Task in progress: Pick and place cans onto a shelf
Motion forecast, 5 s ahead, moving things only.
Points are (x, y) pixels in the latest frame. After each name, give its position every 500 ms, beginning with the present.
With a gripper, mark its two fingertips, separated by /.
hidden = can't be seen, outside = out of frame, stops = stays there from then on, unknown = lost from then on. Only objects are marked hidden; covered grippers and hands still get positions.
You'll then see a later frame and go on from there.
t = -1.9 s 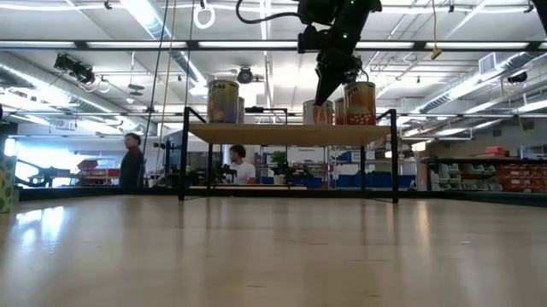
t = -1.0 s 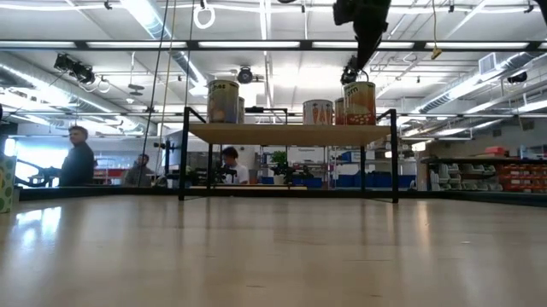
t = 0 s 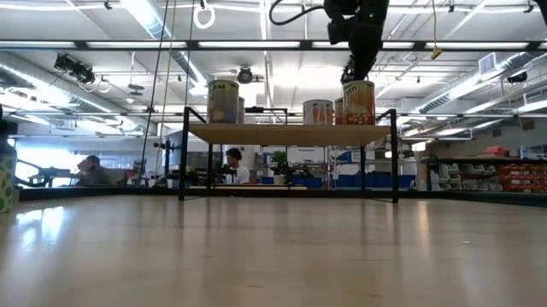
robot's right gripper: (355, 84)/(355, 87) (328, 69)/(332, 70) (292, 90)/(301, 93) (293, 108)/(304, 111) (300, 114)/(309, 115) (295, 112)/(303, 114) (297, 113)/(306, 114) (305, 115)/(314, 116) (300, 106)/(309, 107) (280, 9)/(287, 17) outside

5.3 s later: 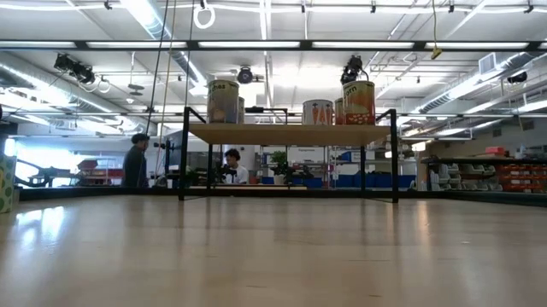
teal can with orange slices: hidden hidden hidden hidden hidden hidden hidden hidden hidden (347, 116) (315, 147)
robot's right gripper: outside outside outside outside outside outside outside outside outside (463, 85)/(451, 109) (298, 135)/(313, 145)

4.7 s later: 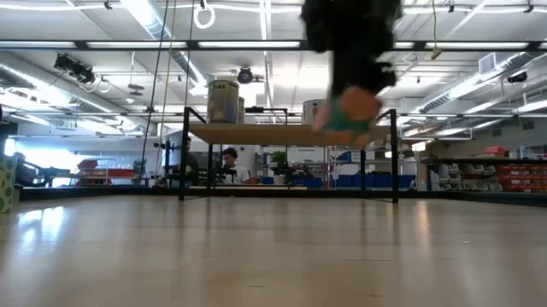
teal can with orange slices: (347, 116) (294, 168) (264, 185) (260, 187) (240, 187) (235, 187) (237, 187) (245, 186) (245, 179) (261, 120) (280, 66)
robot's left gripper: outside outside outside outside (119, 34)/(104, 18) (140, 121)/(116, 111) (201, 189)/(200, 193) (244, 168)/(255, 167) (239, 184)/(252, 186) (275, 96)/(285, 84) (271, 77)/(280, 71)
robot's right gripper: (345, 95)/(358, 117) (283, 157)/(297, 163) (253, 130)/(274, 145) (308, 158)/(296, 153) (274, 162)/(275, 152) (346, 50)/(350, 62) (354, 32)/(360, 46) (360, 39)/(362, 50) (370, 36)/(372, 51) (374, 26)/(378, 43) (372, 21)/(379, 40)

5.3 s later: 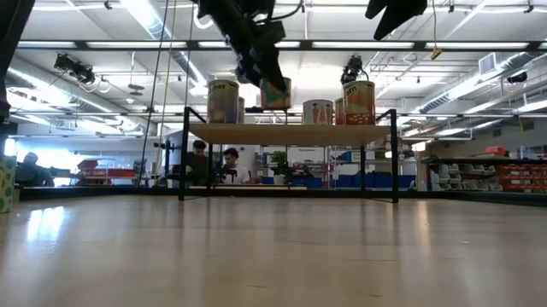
teal can with orange slices: (275, 94) (277, 107) (274, 110) (272, 114) stops
green patterned can: (2, 183) (2, 183) (2, 183) (2, 183) (2, 183) (2, 183) (2, 183) (3, 179) (12, 160) (70, 128) (203, 75)
robot's left gripper: (274, 93)/(283, 89) (276, 106)/(283, 105) (273, 107)/(280, 106) (270, 107)/(279, 108) (271, 87)/(282, 87) (206, 13)/outside outside outside (10, 178)/outside (90, 92)/(72, 71) (223, 55)/(229, 42)
robot's right gripper: (369, 20)/(376, 40) (367, 17)/(376, 39) (366, 17)/(375, 39) (366, 17)/(375, 39) (365, 16)/(375, 39) (355, 9)/(365, 32) outside/(357, 26) outside/(359, 24) outside/(359, 24) outside/(354, 19) (345, 8)/(352, 28)

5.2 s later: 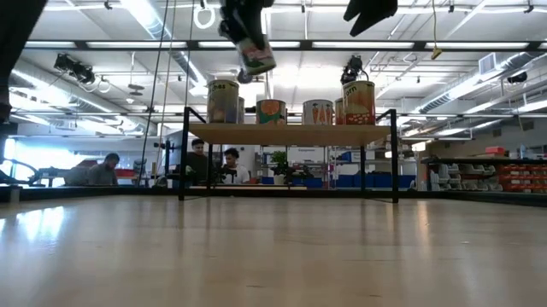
green patterned can: (256, 55) (271, 88) hidden hidden hidden hidden hidden hidden hidden hidden hidden
robot's left gripper: (250, 59)/(258, 50) (263, 87)/(277, 83) (266, 105)/(278, 104) (270, 117)/(275, 118) (268, 119)/(273, 119) (269, 118)/(274, 119) (268, 119)/(273, 119) (271, 103)/(279, 102) (265, 105)/(273, 107) (269, 114)/(277, 114) (266, 113)/(273, 115)
robot's right gripper: (345, 19)/(351, 34) (339, 29)/(345, 41) (326, 29)/(338, 43) (322, 30)/(336, 44) stops

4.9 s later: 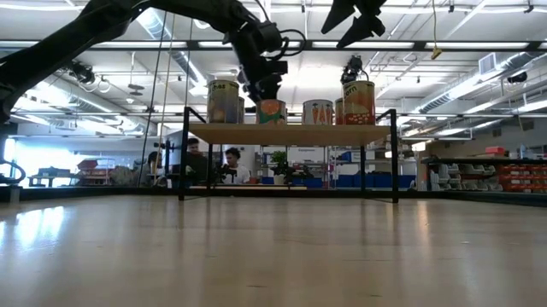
robot's left gripper: (268, 113)/(276, 114) (261, 113)/(268, 117) (260, 112)/(267, 117) (274, 54)/(282, 43) outside outside outside outside (152, 20)/(151, 17) (133, 42)/(131, 39) (103, 26)/(99, 23)
robot's right gripper: (322, 32)/(336, 47) (321, 33)/(337, 47) (323, 31)/(337, 45) outside outside outside outside outside outside/(435, 3) (432, 25)/(429, 29) (427, 70)/(423, 73)

